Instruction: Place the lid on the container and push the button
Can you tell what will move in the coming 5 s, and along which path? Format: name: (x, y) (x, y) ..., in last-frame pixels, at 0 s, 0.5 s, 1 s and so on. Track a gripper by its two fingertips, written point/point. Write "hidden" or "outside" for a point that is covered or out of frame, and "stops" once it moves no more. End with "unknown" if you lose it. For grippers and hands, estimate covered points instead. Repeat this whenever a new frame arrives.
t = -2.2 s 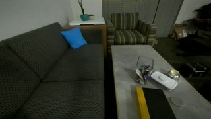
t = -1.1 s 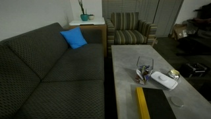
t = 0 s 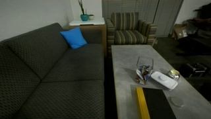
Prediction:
gripper: outside outside outside outside outside (209, 66)/(205, 70) (203, 70)/(198, 74) (202, 69)/(198, 74) (196, 67)/(192, 73) (188, 70)/(182, 75) (187, 71)/(181, 76)

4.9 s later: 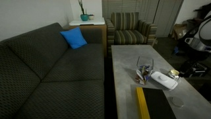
gripper: (187, 71)/(181, 76) (186, 71)/(180, 76) (180, 71)/(175, 77) (175, 72)/(170, 78) (173, 73)/(169, 78) (169, 74)/(164, 80) (165, 72)/(161, 78) (163, 75)/(160, 80) (163, 75)/(159, 81) (164, 74)/(160, 81) (169, 77)/(164, 83)

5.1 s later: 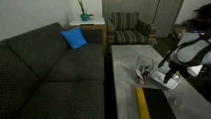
white lid with button: (164, 80) (164, 80) (164, 80) (164, 80) (164, 80) (164, 80) (164, 80) (164, 80) (164, 80) (165, 79) (166, 72)
gripper: (170, 77)/(165, 83) (170, 77)/(164, 82) (166, 77)/(161, 82) (166, 75)/(160, 80) (167, 75)/(161, 80) (169, 77)/(163, 81) (168, 77)/(162, 81) (167, 77)/(161, 81) (165, 78)/(161, 81) (166, 77)/(162, 80) (173, 66)/(169, 69)

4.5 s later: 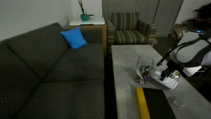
white lid with button: (165, 80) (166, 72) (168, 65) (169, 58) (167, 59) (166, 60) (163, 60) (156, 55) (148, 51) (143, 55) (143, 55)
gripper: (166, 78)/(162, 80) (173, 67)/(168, 70) (171, 56)/(166, 58) (171, 55)/(166, 56) (173, 59)/(166, 59) (169, 59)/(162, 57) (167, 59)/(159, 58) (162, 54)/(154, 52) (152, 51)/(145, 48) (147, 55)/(140, 52) (147, 55)/(141, 52)

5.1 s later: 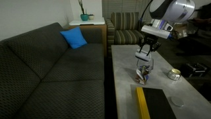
white lid with button: (143, 56) (142, 57) (144, 59) (147, 61) (149, 62) stops
gripper: (147, 55)/(141, 53) (146, 57)/(139, 54) (148, 58)/(141, 56) (151, 60)/(143, 57) (153, 61)/(146, 59) (153, 63)/(145, 61) (157, 60)/(144, 58) (152, 56)/(143, 54) (148, 56)/(146, 56) (147, 60)/(147, 59) (147, 61)/(147, 61)

